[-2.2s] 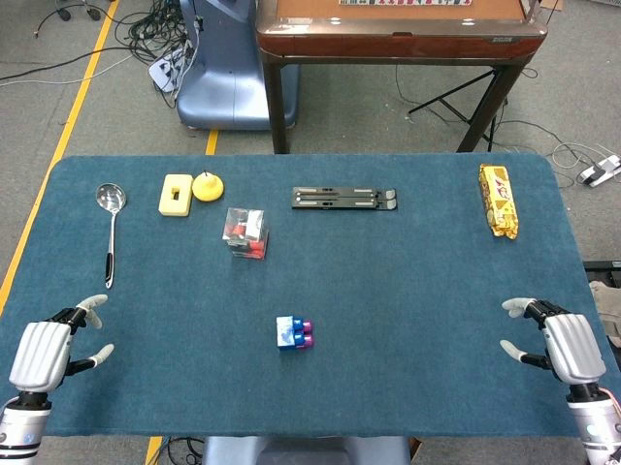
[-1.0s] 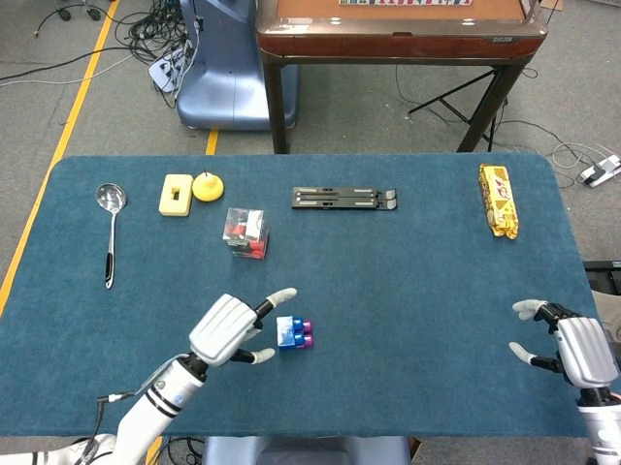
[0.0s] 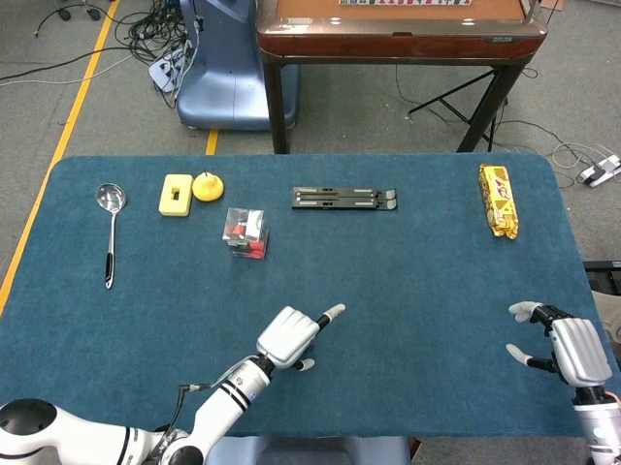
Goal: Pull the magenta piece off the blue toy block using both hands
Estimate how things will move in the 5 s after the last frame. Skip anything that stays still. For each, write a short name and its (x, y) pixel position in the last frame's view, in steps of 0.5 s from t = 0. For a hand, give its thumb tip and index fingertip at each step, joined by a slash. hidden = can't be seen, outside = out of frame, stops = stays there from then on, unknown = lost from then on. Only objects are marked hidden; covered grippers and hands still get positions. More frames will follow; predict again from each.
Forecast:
blue toy block: hidden (288, 329) (287, 328) (285, 326) (284, 325) (283, 327) (280, 325) (277, 314) (276, 298) (279, 287) (295, 278)
magenta toy block: (305, 334) (303, 334) (300, 333) (298, 334) (296, 335) (294, 336) (291, 334) (293, 320) (297, 303) (302, 290) (318, 280)
left robot hand: (312, 361)/(343, 306) (298, 350)/(324, 297) (283, 345)/(307, 295) (276, 344)/(300, 299) (275, 342)/(296, 301) (272, 343)/(291, 306) (270, 342)/(286, 304) (273, 332)/(282, 294) (280, 319)/(280, 280) (289, 308)/(281, 270) (305, 299)/(296, 259)
right robot hand: (507, 346)/(509, 309) (505, 346)/(508, 310) (502, 346)/(505, 309) (500, 346)/(502, 310) (498, 347)/(500, 311) (496, 347)/(497, 312) (493, 346)/(494, 310) (474, 335)/(473, 296) (441, 317)/(437, 274) (398, 299)/(388, 248) (364, 291)/(352, 238)

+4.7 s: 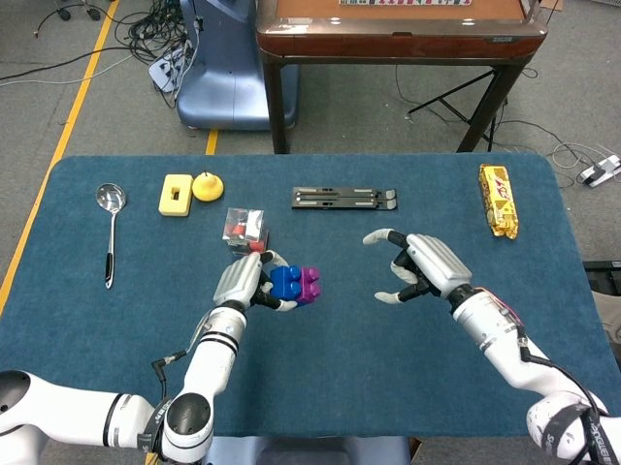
blue toy block: (285, 283) (301, 274) (301, 273) (307, 271) (310, 273) (310, 275) (310, 276) (311, 277) (306, 287) (297, 297) (291, 311)
magenta toy block: (308, 285) (325, 276) (325, 274) (331, 273) (334, 273) (335, 275) (336, 275) (337, 274) (351, 275) (370, 276) (381, 279)
left robot hand: (295, 304)/(286, 265) (311, 295)/(303, 255) (311, 294)/(303, 254) (317, 294)/(309, 252) (320, 295)/(312, 253) (321, 296)/(312, 256) (321, 296)/(313, 258) (321, 297)/(313, 258) (311, 306)/(305, 267) (297, 316)/(296, 277) (289, 329)/(293, 291)
right robot hand: (376, 295)/(364, 241) (356, 289)/(344, 235) (343, 289)/(336, 235) (334, 290)/(327, 237) (328, 293)/(321, 240) (327, 294)/(320, 246) (327, 294)/(323, 254) (329, 294)/(324, 256) (345, 295)/(340, 257) (366, 295)/(358, 258) (381, 296)/(371, 262)

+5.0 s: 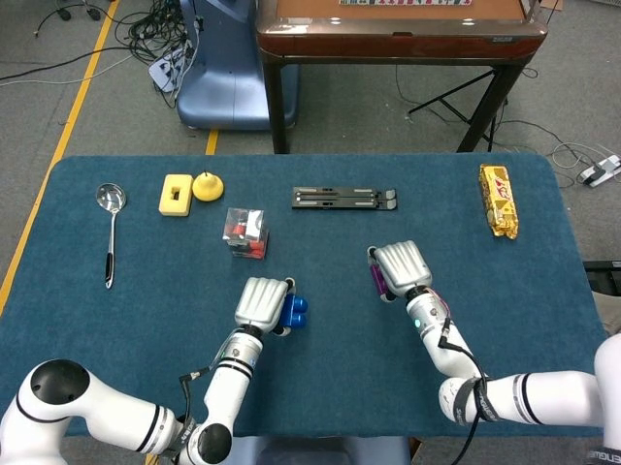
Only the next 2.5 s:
magenta toy block: (381, 279) (388, 288) stops
left robot hand: (289, 329)/(293, 291) (286, 339)/(291, 299) (274, 343)/(284, 281) (223, 321)/(222, 253) (132, 335)/(126, 266) (78, 348)/(58, 279)
right robot hand: (381, 296)/(371, 262) (381, 298)/(363, 238) (393, 296)/(376, 232) (431, 306)/(416, 237) (494, 330)/(492, 262) (531, 351)/(539, 284)

